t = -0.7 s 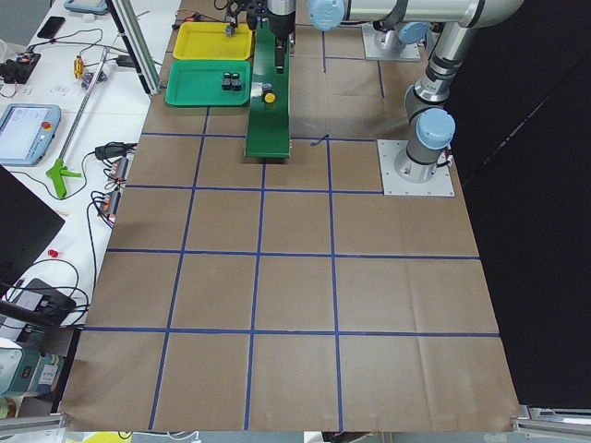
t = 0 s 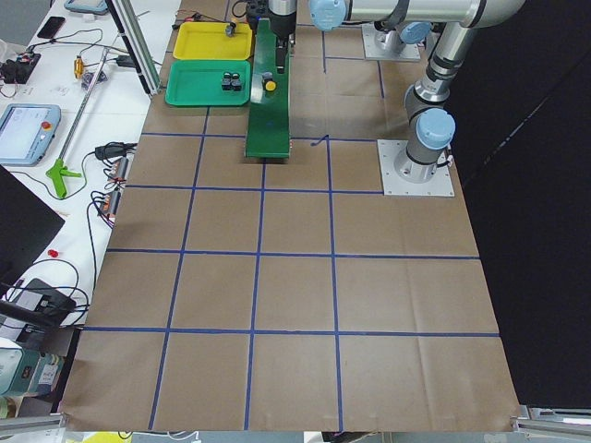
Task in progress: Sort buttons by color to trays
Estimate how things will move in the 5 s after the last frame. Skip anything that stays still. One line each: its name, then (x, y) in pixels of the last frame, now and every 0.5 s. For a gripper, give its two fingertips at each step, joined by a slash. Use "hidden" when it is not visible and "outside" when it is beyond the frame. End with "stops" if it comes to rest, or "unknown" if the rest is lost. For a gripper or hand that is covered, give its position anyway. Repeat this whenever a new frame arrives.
yellow push button: (269, 82) (269, 74) (270, 66) (270, 58) (270, 50) (265, 41) (254, 38) (238, 39) (225, 41) stops
robot's right gripper: (279, 36)/(258, 35) (279, 57)/(257, 54) (279, 63)/(258, 61) (278, 56)/(258, 55) (276, 52)/(259, 51) (269, 45)/(261, 45) (254, 26)/(244, 25) (230, 26)/(221, 24) (231, 36)/(217, 33) (245, 21)/(226, 16) (266, 5)/outside

